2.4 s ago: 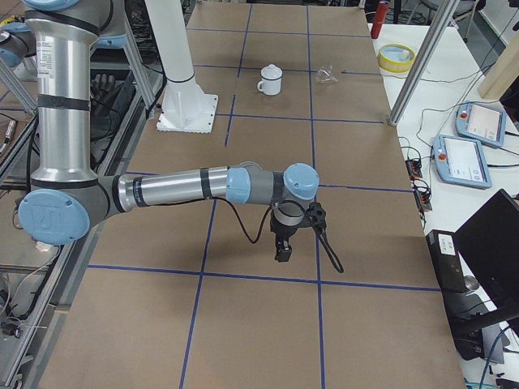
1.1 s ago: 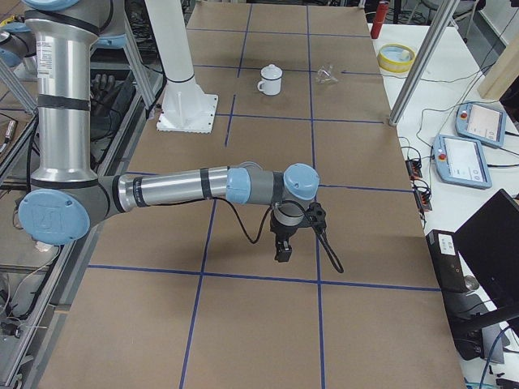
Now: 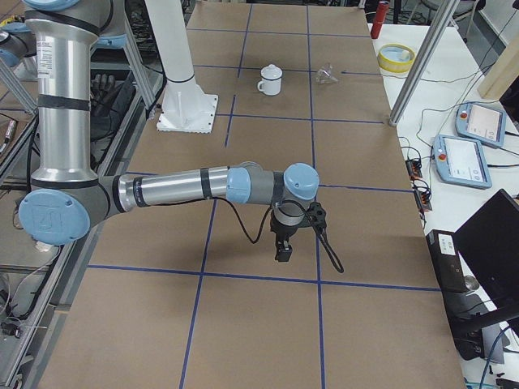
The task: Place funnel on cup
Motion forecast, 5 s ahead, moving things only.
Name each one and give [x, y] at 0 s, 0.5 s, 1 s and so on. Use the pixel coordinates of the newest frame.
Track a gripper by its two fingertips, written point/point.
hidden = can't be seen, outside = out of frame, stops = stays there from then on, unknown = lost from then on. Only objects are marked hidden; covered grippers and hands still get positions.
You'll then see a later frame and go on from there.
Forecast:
white cup lid: [272, 70] [272, 70] [272, 70] [272, 70] [272, 70] [272, 70] [272, 70] [272, 70] [274, 66] [275, 62] [266, 61]
robot's left gripper: [307, 1]/[305, 7] [304, 29]/[307, 35] [289, 49]/[292, 56] [275, 61]/[278, 70] [269, 62]/[271, 70] [269, 64]/[271, 71] [270, 66]/[272, 73] [271, 67]/[272, 73] [271, 68]/[271, 72] [274, 55]/[275, 58] [266, 48]/[266, 51]

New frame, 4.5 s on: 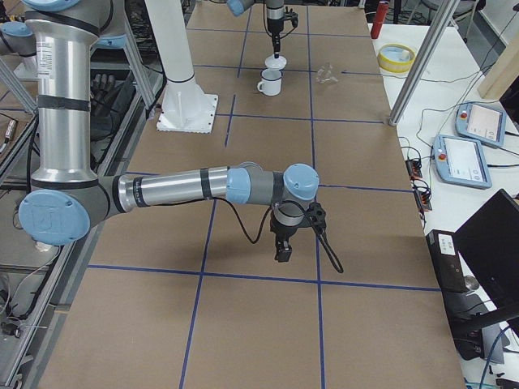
white cup lid: [276, 62] [266, 61] [259, 61] [259, 66] [259, 70] stops
robot's left gripper: [274, 57]/[275, 60] [267, 47]/[268, 50] [257, 59]/[257, 63] [258, 67]/[258, 70] [259, 68]/[259, 72] [262, 62]/[263, 70] [287, 47]/[295, 52] [309, 58]/[322, 53] [322, 69]/[335, 63] [324, 72]/[336, 66] [328, 72]/[333, 69]

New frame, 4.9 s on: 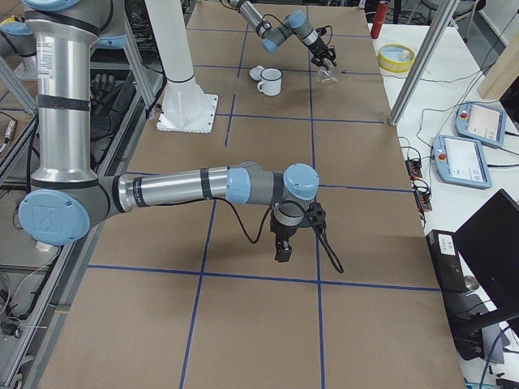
clear funnel: [326, 75] [321, 65] [316, 56] [309, 48] [290, 50] [271, 52] [270, 58] [272, 65] [272, 69] stops
robot's left gripper: [327, 72]/[334, 68] [331, 68]/[331, 68] [332, 50]/[332, 50] [311, 45]/[312, 44] [282, 50]/[283, 50] [272, 58]/[272, 59] [274, 64]/[274, 65] [276, 74]/[277, 74] [274, 79]/[275, 80] stops

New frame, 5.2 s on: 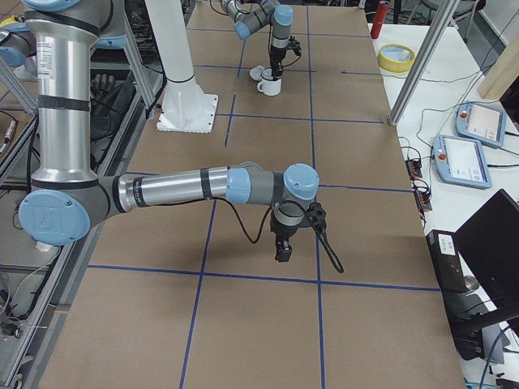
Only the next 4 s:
robot's left gripper: [272, 80]/[273, 83] [276, 69]/[279, 79] [294, 37]/[293, 46] outside/[293, 7] outside stops

